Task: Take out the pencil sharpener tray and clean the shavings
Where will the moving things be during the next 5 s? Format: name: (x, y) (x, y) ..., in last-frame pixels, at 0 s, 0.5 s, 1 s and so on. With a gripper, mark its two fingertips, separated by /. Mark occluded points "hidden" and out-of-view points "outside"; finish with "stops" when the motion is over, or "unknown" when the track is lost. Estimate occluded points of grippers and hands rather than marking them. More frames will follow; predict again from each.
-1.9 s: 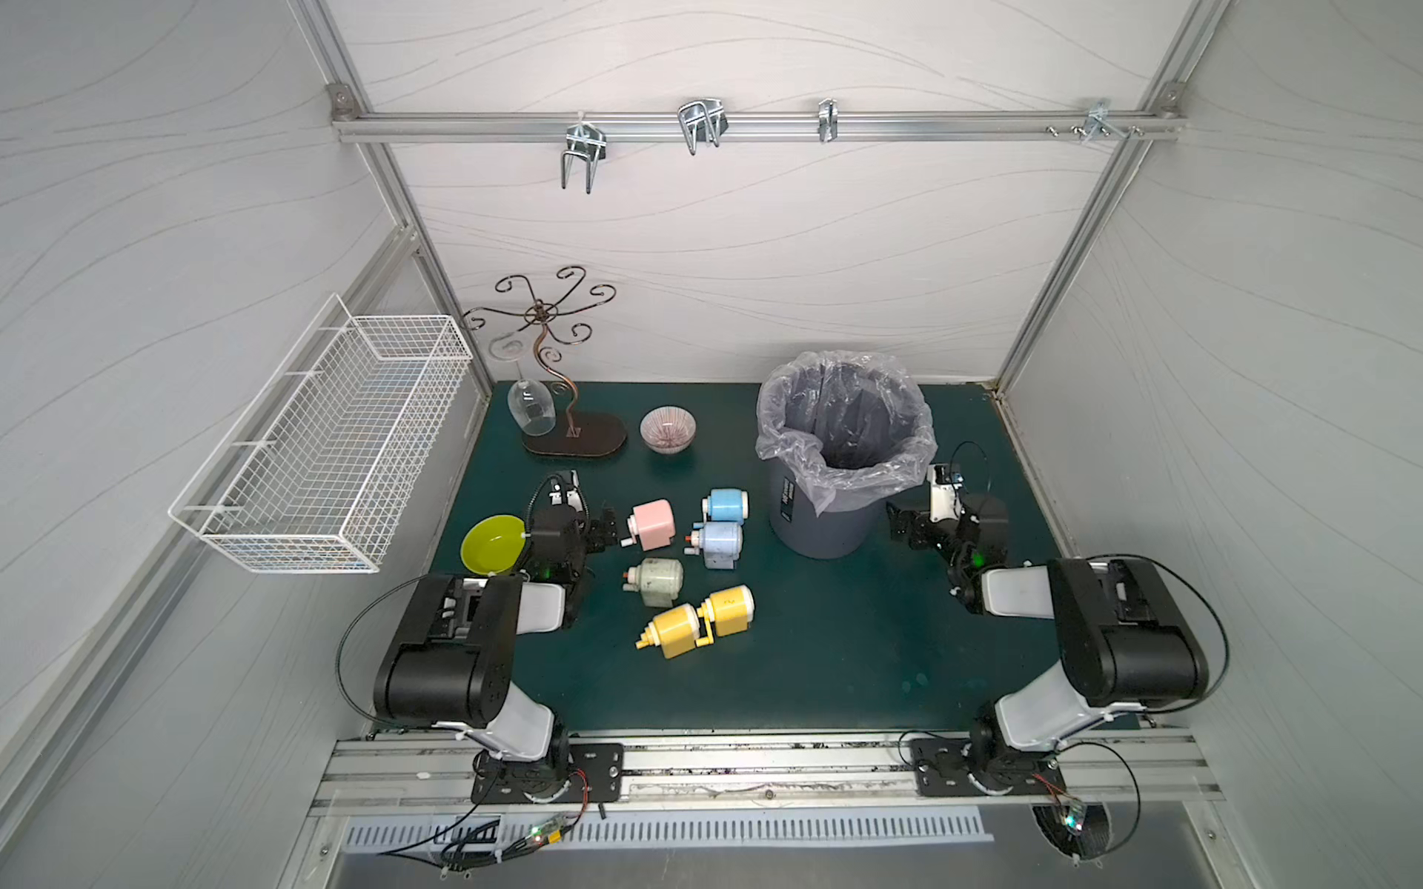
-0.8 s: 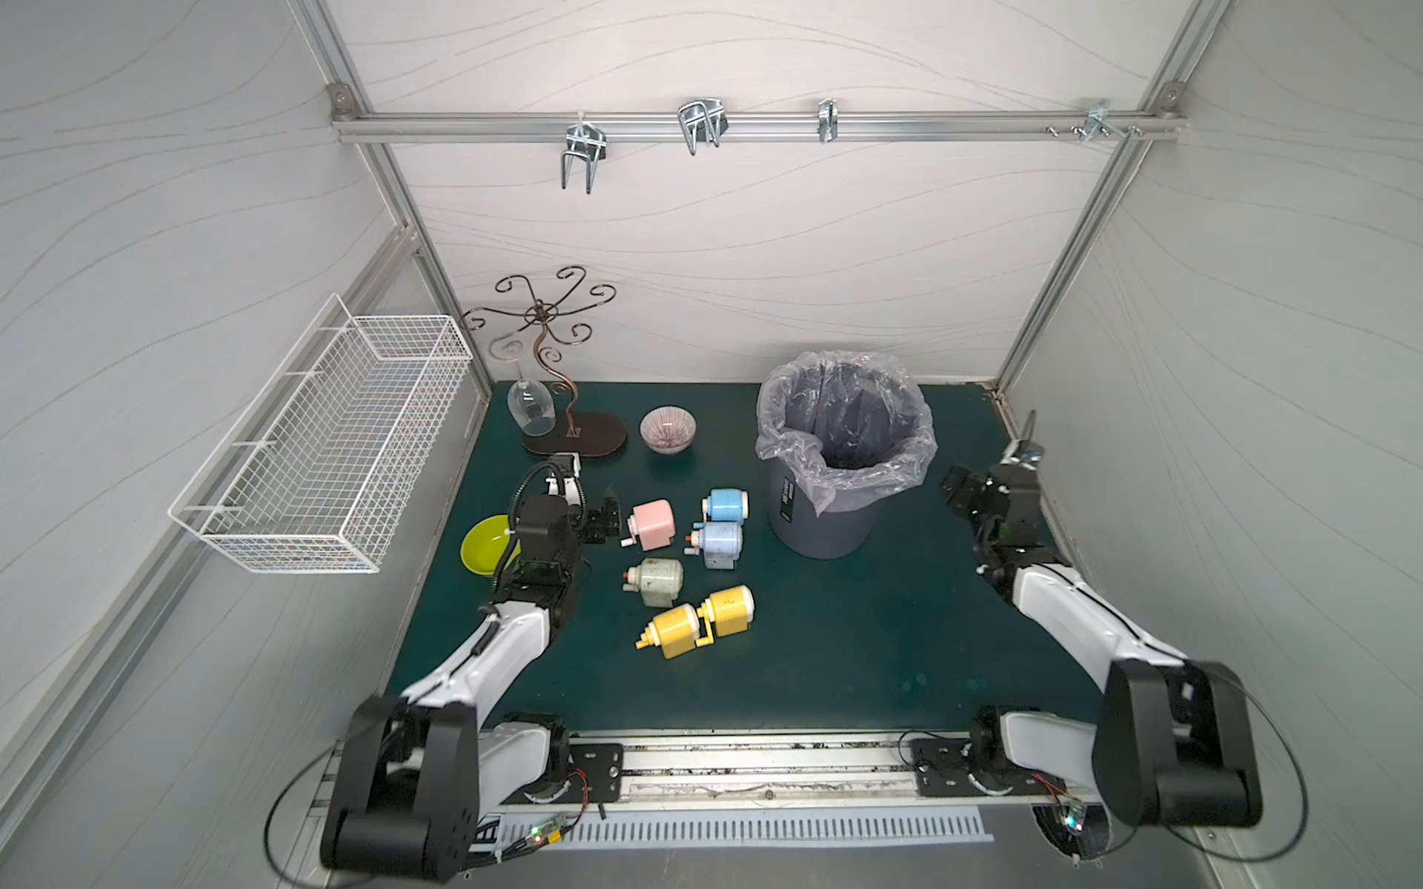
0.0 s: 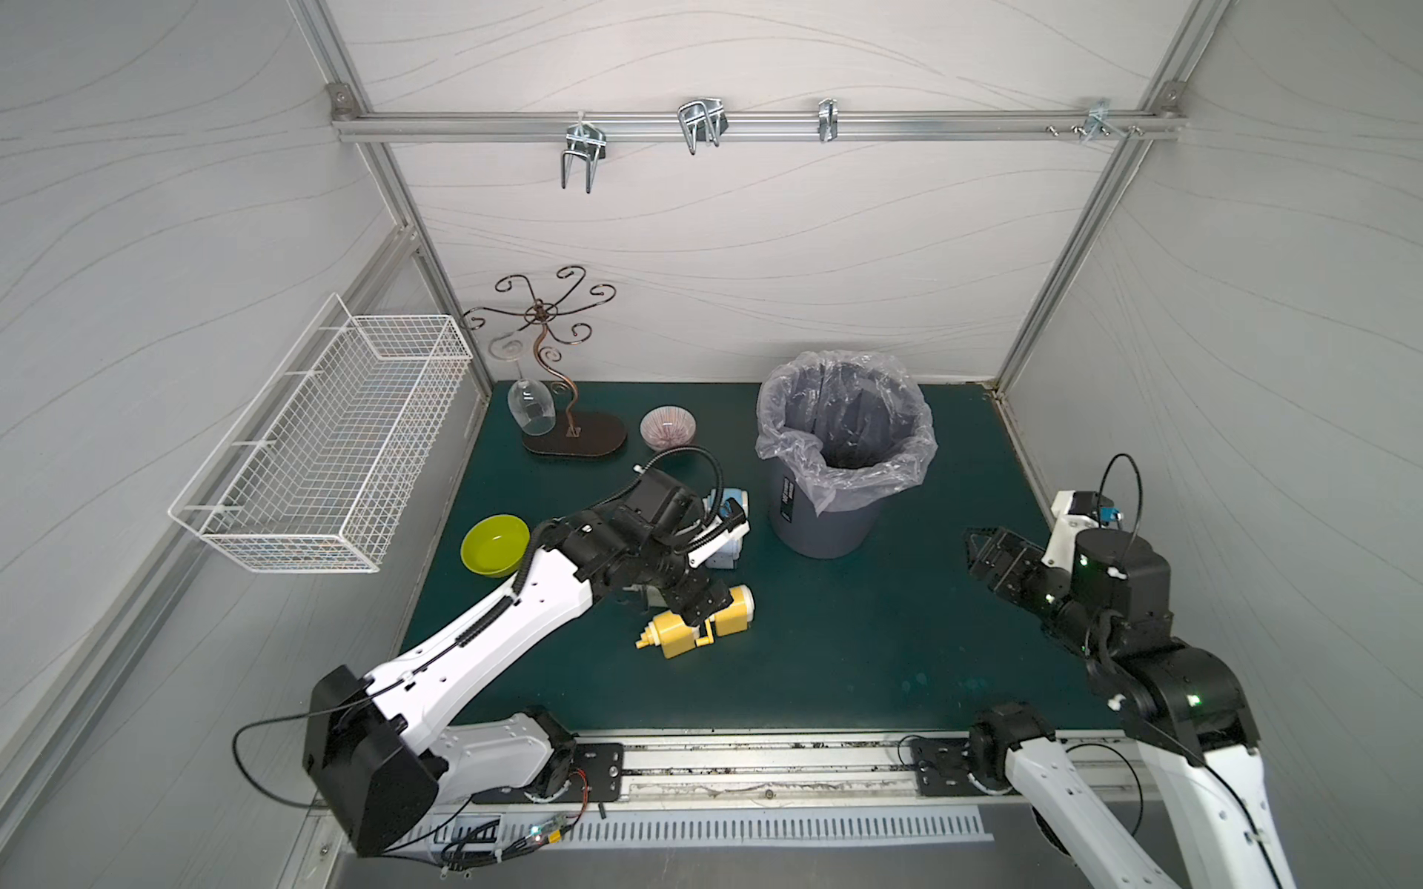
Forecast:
yellow pencil sharpener: (725, 611) (725, 611) (725, 611) (727, 611) (729, 611) (749, 591) (707, 647) (711, 657) (716, 667) (720, 678) (727, 679)
translucent yellow shavings tray: (732, 625) (732, 625) hidden hidden hidden (760, 600) (727, 653) (731, 664) (736, 674) (740, 685) (747, 685)
left gripper: (696, 625)/(734, 596) (709, 638)/(745, 607) (719, 635)/(738, 600) (727, 632)/(731, 595) (729, 629)/(727, 593) (743, 609)/(747, 576) (705, 667)/(709, 629) (709, 677)/(713, 639) (712, 687)/(717, 648) (716, 698)/(720, 658) (723, 699)/(727, 659)
right gripper: (969, 569)/(974, 531) (983, 633)/(974, 580) (981, 638)/(972, 584) (981, 640)/(972, 587) (981, 638)/(972, 585) (987, 671)/(963, 602) (894, 645)/(900, 587) (848, 672)/(853, 607) (802, 699)/(806, 628) (756, 727)/(758, 649) (749, 725)/(751, 651)

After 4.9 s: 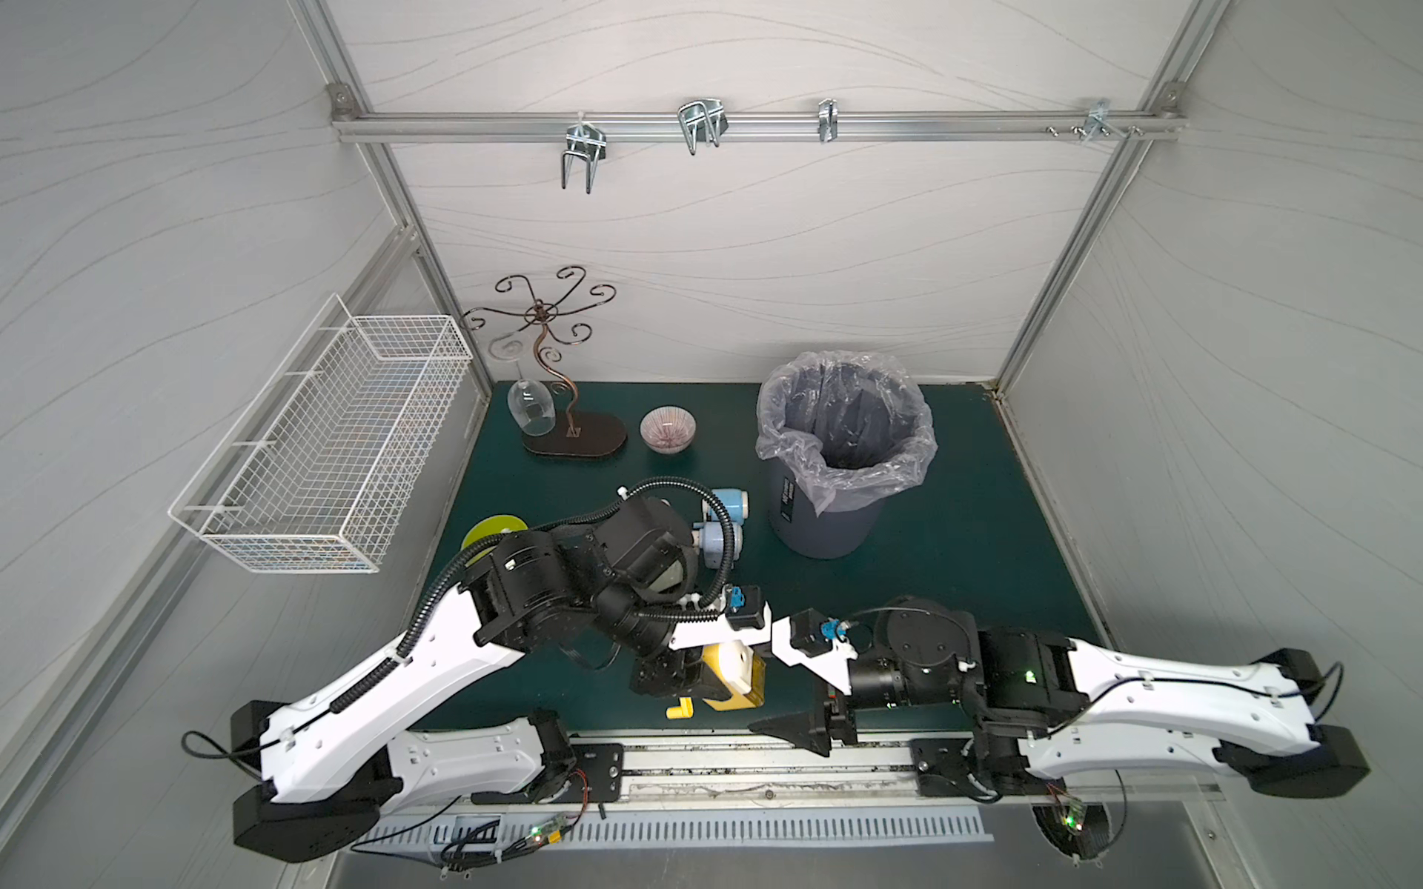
yellow pencil sharpener: (727, 678) (727, 682) (725, 685) (723, 687) (729, 691) (732, 693) (710, 702) (695, 705) (690, 700) stops
translucent yellow shavings tray: (747, 685) (747, 689) (745, 691) (745, 693) (749, 696) (758, 693) (776, 692) (790, 650) (825, 497) (858, 382) (859, 391)
left gripper: (723, 698)/(727, 658) (723, 702)/(727, 662) (723, 707)/(727, 665) (723, 709)/(725, 667) (729, 713)/(732, 671) (734, 716)/(734, 673) (714, 723)/(714, 682) (701, 723)/(700, 685) (690, 716)/(693, 680) stops
right gripper: (749, 727)/(751, 649) (747, 720)/(749, 658) (747, 713)/(749, 669) (745, 711)/(747, 673) (749, 716)/(751, 673) (767, 716)/(769, 671) (790, 714)/(792, 668) (803, 678)/(811, 631) (828, 518)/(845, 487) (869, 389)/(874, 376) (869, 386)/(868, 398)

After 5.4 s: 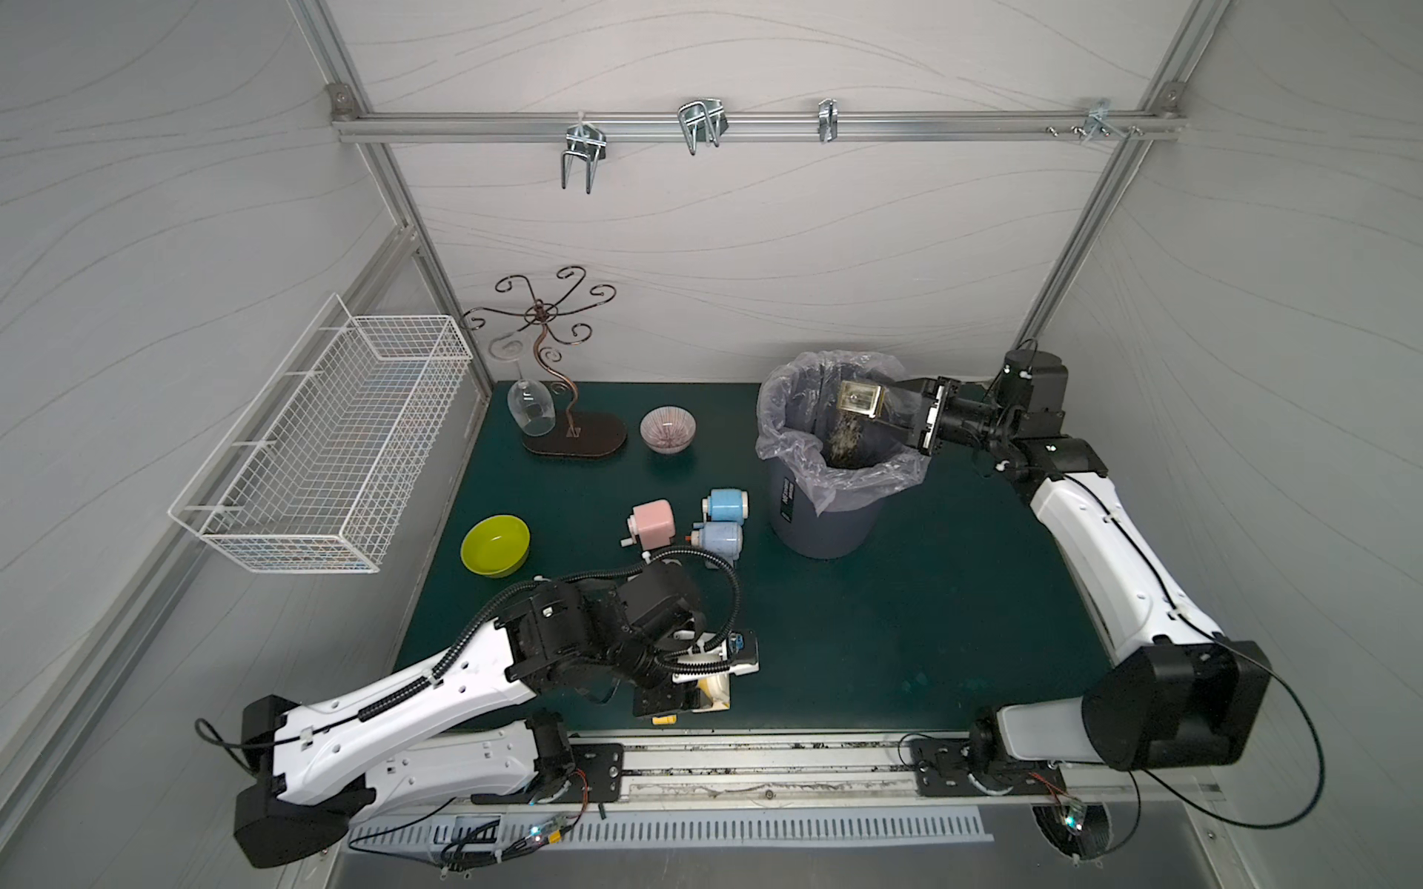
yellow pencil sharpener: (700, 689) (707, 686) (719, 676) (733, 648) (737, 631) (735, 635) (733, 638) (730, 637) (736, 630) stops
translucent yellow shavings tray: (860, 398) (854, 392) (875, 390) (939, 419) (959, 465) (926, 496) (899, 521) (893, 536) (902, 538) (911, 533) (914, 533)
left gripper: (696, 707)/(700, 671) (702, 704)/(707, 668) (713, 693)/(718, 658) (732, 664)/(731, 631) (742, 649)/(734, 615) (741, 653)/(732, 618) (740, 656)/(729, 620) (737, 654)/(726, 619) (743, 648)/(732, 613) stops
right gripper: (869, 384)/(863, 416) (865, 377)/(859, 410) (888, 391)/(887, 388) (944, 436)/(954, 408) (957, 482)/(970, 459) (924, 511)/(934, 487) (897, 534)/(903, 510) (888, 548)/(899, 523) (896, 549)/(909, 525) (908, 546)/(920, 522) (916, 549)/(927, 525)

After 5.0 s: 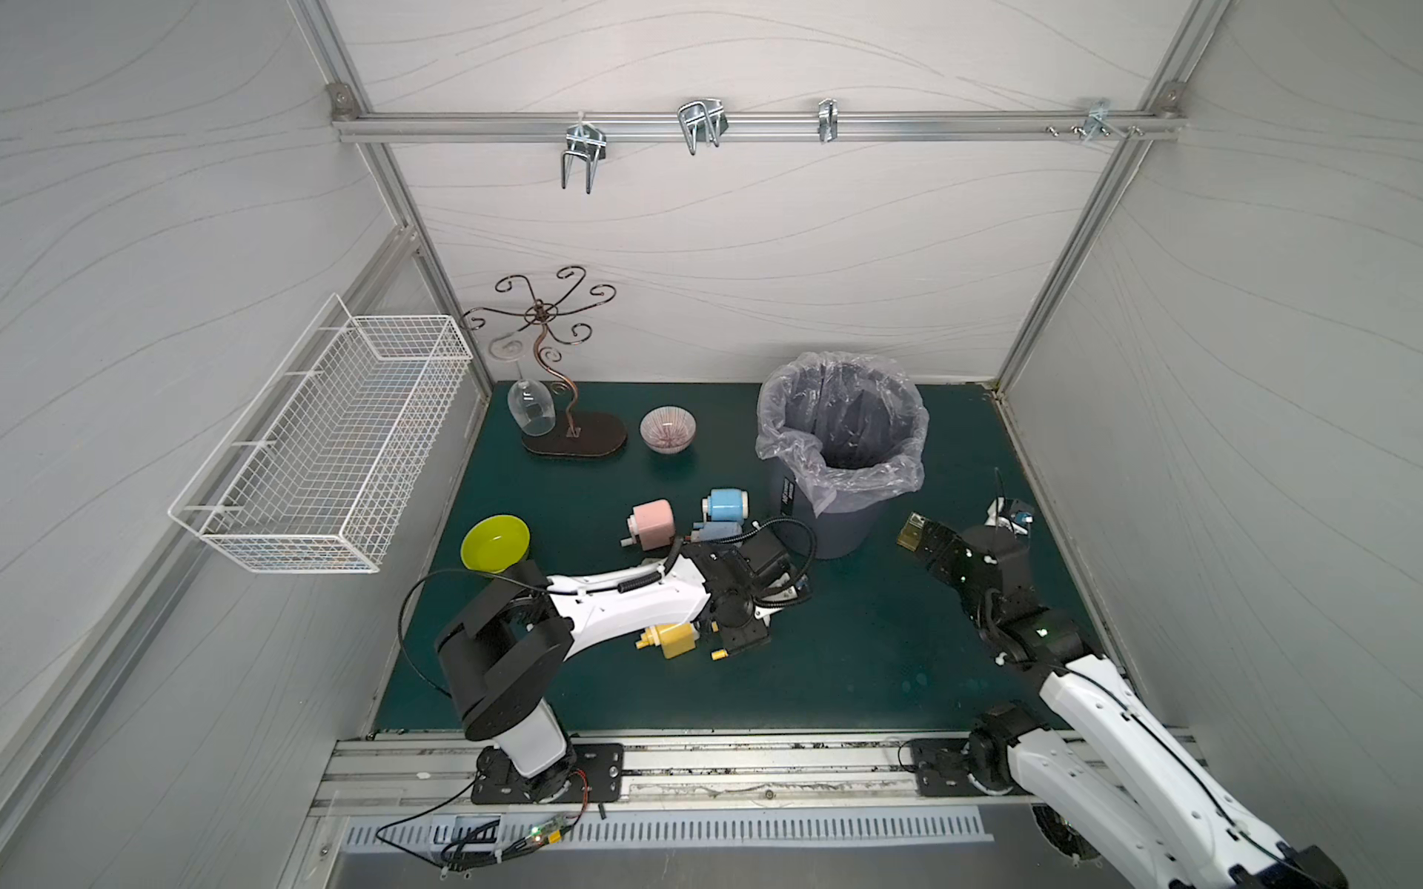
left gripper: (749, 645)/(734, 602) (742, 636)/(731, 593) (719, 604)/(715, 561) (697, 559)/(701, 520) (713, 556)/(714, 518) (717, 559)/(717, 523) stops
right gripper: (916, 549)/(927, 525) (920, 552)/(933, 526) (928, 558)/(941, 529) (937, 565)/(950, 530) (937, 565)/(950, 529) (935, 565)/(947, 529) (932, 565)/(944, 529) (932, 565)/(943, 529) (932, 565)/(943, 529) (929, 570)/(938, 533) (908, 595)/(901, 545)

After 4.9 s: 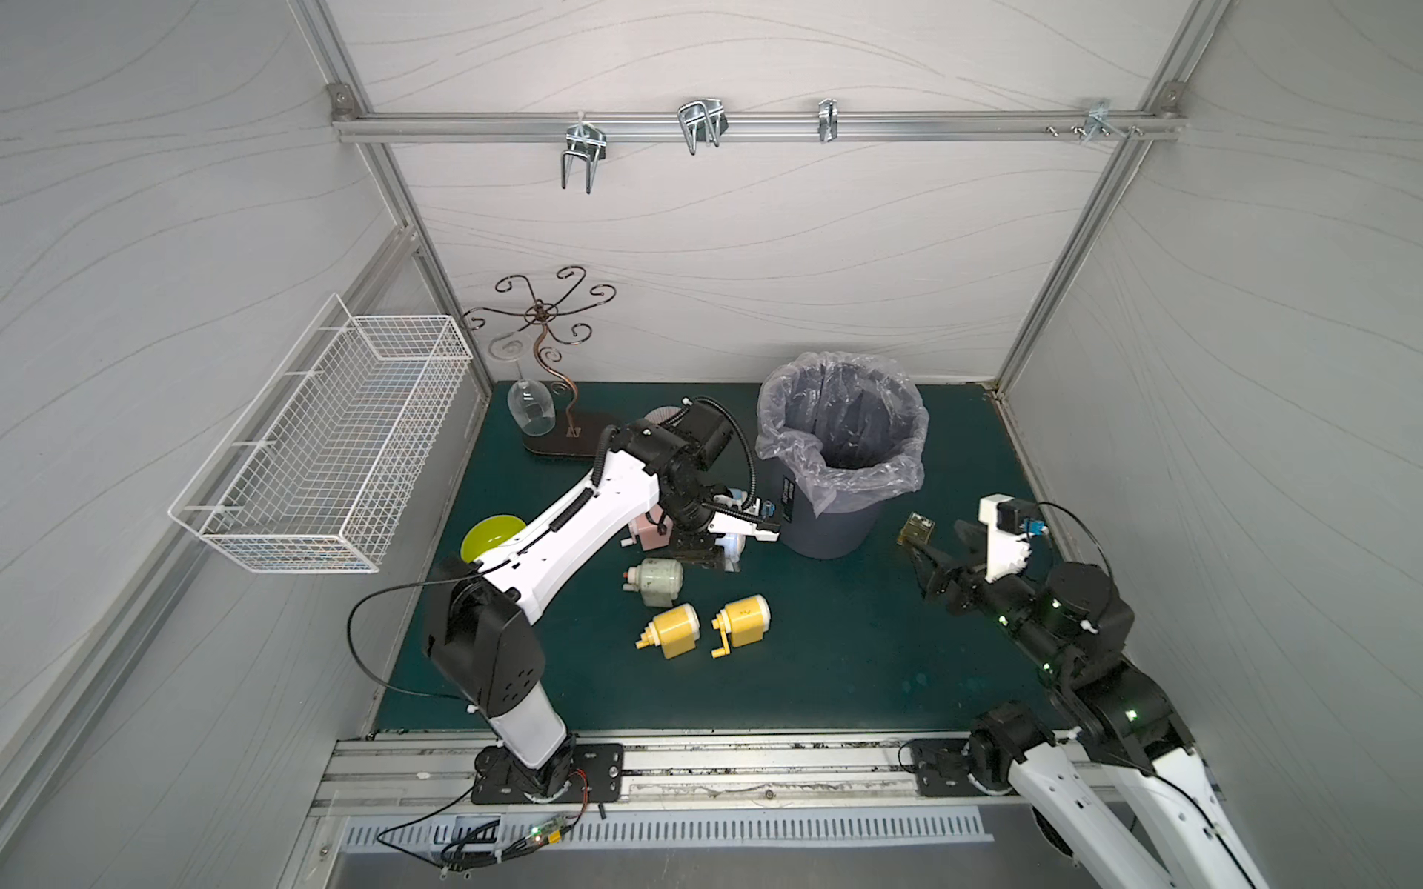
pale blue pencil sharpener: (723, 545) (732, 565) (741, 585) (746, 592) (747, 591) (746, 593) (745, 596) (746, 600) (743, 606) (728, 614) (713, 623)
clear shavings tray: (734, 556) (745, 574) (756, 593) (761, 599) (763, 598) (763, 600) (764, 603) (769, 605) (776, 606) (792, 597) (820, 542)
left gripper: (716, 565)/(720, 529) (726, 587)/(731, 548) (736, 609)/(741, 568) (742, 618)/(746, 575) (745, 618)/(747, 573) (744, 620)/(746, 575) (743, 623)/(745, 579) (746, 627)/(746, 582) (743, 630)/(743, 586) (726, 636)/(729, 595) (711, 645)/(715, 605)
right gripper: (921, 591)/(912, 542) (858, 608)/(861, 553) (796, 625)/(810, 565) (765, 629)/(782, 571) (761, 624)/(776, 577) (760, 621)/(773, 582) (761, 623)/(773, 585) (773, 627)/(782, 587) (787, 629)/(794, 588) (803, 621)/(813, 579) (822, 565)/(841, 529)

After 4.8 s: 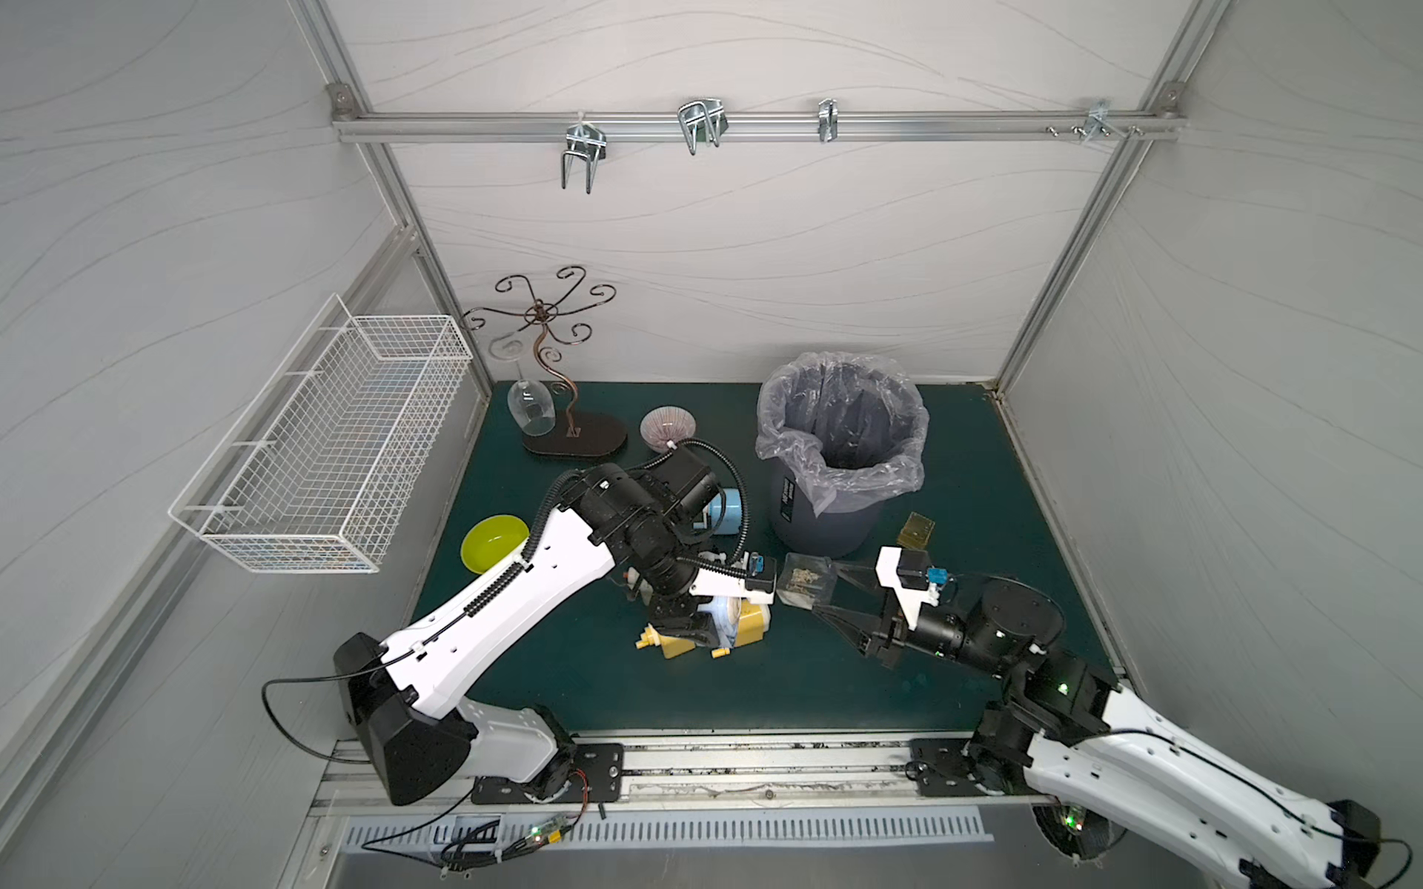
pale blue pencil sharpener: (716, 620) (707, 629) (706, 629) (706, 627) (710, 621) (712, 614) (714, 596) (719, 576) (723, 561) stops
clear shavings tray: (807, 582) (847, 460) (867, 413) (871, 417) (862, 410) (862, 399) (887, 390) (932, 426) (978, 504) (971, 554) (975, 565)
left gripper: (714, 642)/(718, 602) (705, 651)/(709, 611) (702, 648)/(709, 611) (702, 645)/(708, 609) (705, 639)/(712, 603) (707, 632)/(714, 597) (710, 616)/(717, 580) (715, 597)/(720, 561) (721, 583)/(723, 545) stops
right gripper: (812, 609)/(829, 567) (843, 478)/(865, 453) (878, 426)/(882, 403) (883, 436)/(884, 399) (867, 434)/(876, 393) (867, 421)/(878, 381) (901, 407)/(904, 369) (936, 443)/(945, 412) (964, 523)/(983, 500) (961, 568)/(969, 541) (968, 580)/(971, 549)

